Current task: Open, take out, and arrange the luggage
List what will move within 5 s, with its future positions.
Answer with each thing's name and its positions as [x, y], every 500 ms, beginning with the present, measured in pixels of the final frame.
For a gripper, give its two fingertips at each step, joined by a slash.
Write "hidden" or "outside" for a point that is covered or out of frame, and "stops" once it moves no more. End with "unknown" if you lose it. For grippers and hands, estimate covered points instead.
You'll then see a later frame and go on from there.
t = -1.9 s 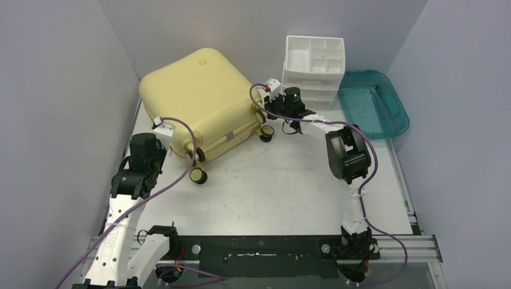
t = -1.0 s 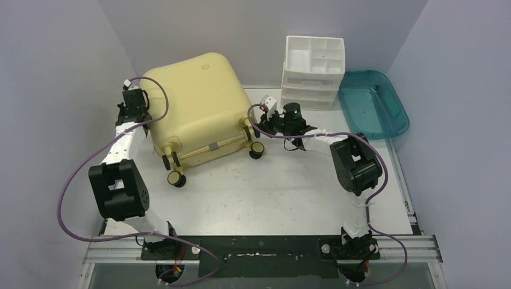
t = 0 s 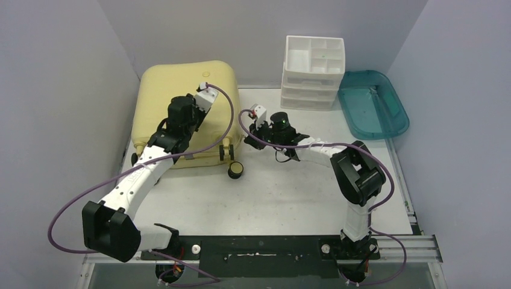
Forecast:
yellow hard-shell suitcase: [188, 116] [188, 116] [188, 116] [188, 116] [199, 116] [209, 117] [219, 118] [230, 119] [230, 119] [230, 119] [226, 118]
robot's left gripper: [190, 111]/[196, 114] [188, 114]/[193, 117] [160, 117]/[169, 120] [111, 102]/[118, 102] [124, 101]/[125, 101] [139, 92]/[143, 93] [174, 84]/[181, 86] [141, 108]/[169, 116] [162, 150]/[184, 159] [153, 144]/[177, 152] [132, 148]/[152, 151]
robot's right gripper: [247, 139]/[247, 139] [243, 112]/[243, 112] [244, 113]/[258, 102] [266, 129]/[280, 112] [278, 136]/[292, 120] [277, 135]/[290, 119] [280, 136]/[294, 121] [281, 137]/[294, 122] [307, 122]/[323, 112] [312, 118]/[327, 109] [311, 119]/[326, 110]

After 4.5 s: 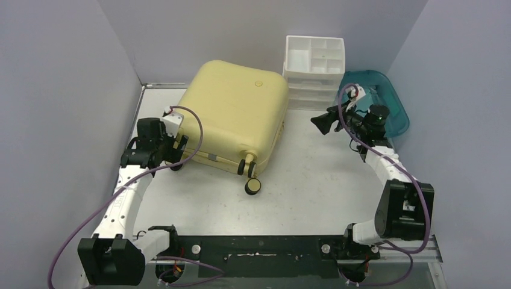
yellow hard-shell suitcase: [230, 119] [225, 118] [221, 118] [218, 117] stops
robot's left gripper: [153, 144]/[176, 152] [131, 147]/[150, 150] [107, 118]/[129, 118] [149, 131]/[174, 144] [184, 153]/[200, 170] [199, 160]/[214, 178] [192, 153]/[209, 170] [197, 160]/[205, 167] stops
robot's right gripper: [313, 118]/[327, 109] [310, 118]/[326, 109] [313, 116]/[331, 105] [289, 136]/[302, 121] [288, 140]/[300, 125] [288, 142]/[300, 128] [284, 147]/[295, 132] [272, 143]/[281, 129] [263, 143]/[268, 136] [260, 141]/[263, 136] [259, 140]/[261, 137]

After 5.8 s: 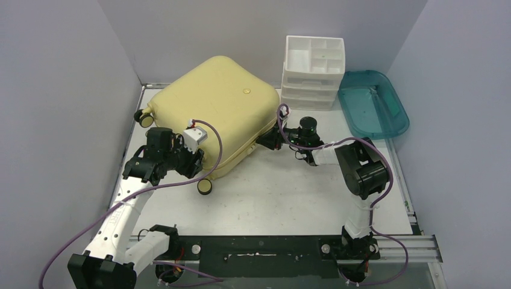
yellow hard-shell suitcase: [214, 117] [214, 117] [214, 117] [212, 117] [205, 119] [190, 124] [188, 123] [190, 123] [206, 126] [214, 127] [218, 126]
robot's left gripper: [193, 160]/[201, 166] [193, 160]/[201, 166] [193, 160]/[201, 166] [187, 158]/[196, 165] [172, 158]/[182, 165] [148, 168]/[159, 174] [150, 166]/[162, 172] [136, 148]/[162, 159] [140, 132]/[166, 141] [227, 150]/[233, 175] [246, 167]/[246, 192]
robot's right gripper: [256, 140]/[257, 139] [256, 142]/[256, 141] [259, 140]/[259, 140] [276, 125]/[276, 125] [272, 127]/[272, 127] [259, 136]/[259, 136] [256, 117]/[256, 117] [258, 121]/[259, 121] [274, 135]/[274, 135] [284, 145]/[284, 145] [287, 145]/[287, 145]

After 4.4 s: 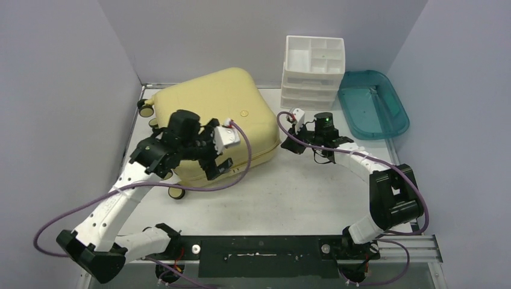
yellow hard-shell suitcase: [214, 128] [217, 126] [218, 125] [218, 125] [218, 125] [219, 124] [220, 123] [220, 123] [220, 123] [220, 123] [222, 119]
robot's left gripper: [221, 144]/[230, 169] [246, 166]/[246, 191] [251, 165]/[252, 189] [254, 166]/[255, 188] [252, 158]/[256, 180] [255, 155]/[259, 176] [254, 160]/[257, 182] [252, 161]/[256, 182] [252, 159]/[256, 180] [252, 157]/[256, 176] [253, 153]/[257, 165]

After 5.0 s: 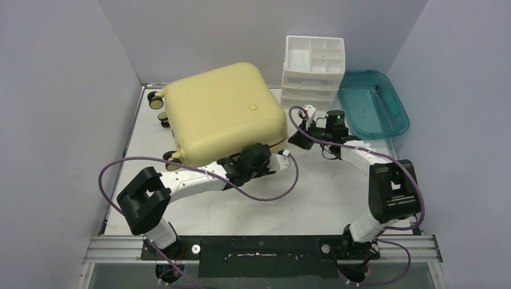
yellow hard-shell suitcase: [223, 118] [223, 119] [222, 121] [218, 127] [212, 130] [204, 132] [201, 137] [189, 146] stops
robot's left gripper: [254, 153]/[257, 163] [255, 156]/[255, 156] [247, 165]/[247, 165] [234, 176]/[234, 176] [220, 181]/[220, 181] [199, 178]/[204, 201] [191, 154]/[201, 182] [193, 88]/[215, 102] [215, 85]/[234, 98] [224, 91]/[236, 99] [225, 92]/[236, 99]
robot's right gripper: [289, 140]/[289, 140] [290, 140]/[290, 140] [290, 136]/[290, 136] [278, 118]/[278, 118] [272, 103]/[272, 103] [268, 111]/[268, 111] [270, 122]/[270, 122] [263, 143]/[263, 143] [261, 146]/[261, 146] [263, 141]/[263, 141] [260, 134]/[260, 134]

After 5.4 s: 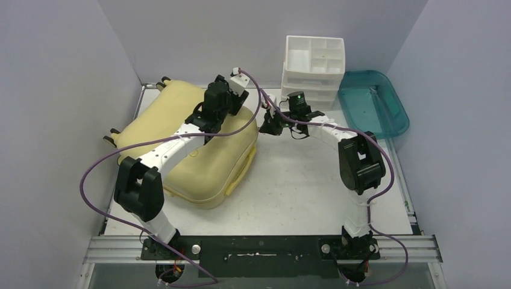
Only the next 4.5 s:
yellow hard-shell suitcase: [187, 145] [190, 143] [192, 142] [192, 142] [192, 142] [198, 150] [200, 154] [200, 154] [200, 154] [202, 144]
robot's left gripper: [223, 91]/[236, 99] [130, 75]/[152, 74] [131, 88]/[150, 87] [132, 96]/[150, 95] [133, 96]/[151, 95] [141, 102]/[164, 103] [109, 82]/[141, 83] [149, 151]/[175, 164] [158, 153]/[183, 166] [160, 155]/[185, 167]
robot's right gripper: [261, 129]/[261, 129] [261, 124]/[261, 124] [260, 121]/[260, 121] [250, 113]/[250, 113] [244, 112]/[244, 112] [248, 110]/[259, 93] [285, 135]/[294, 111] [279, 192]/[268, 169] [268, 202]/[256, 183] [266, 171]/[263, 151]

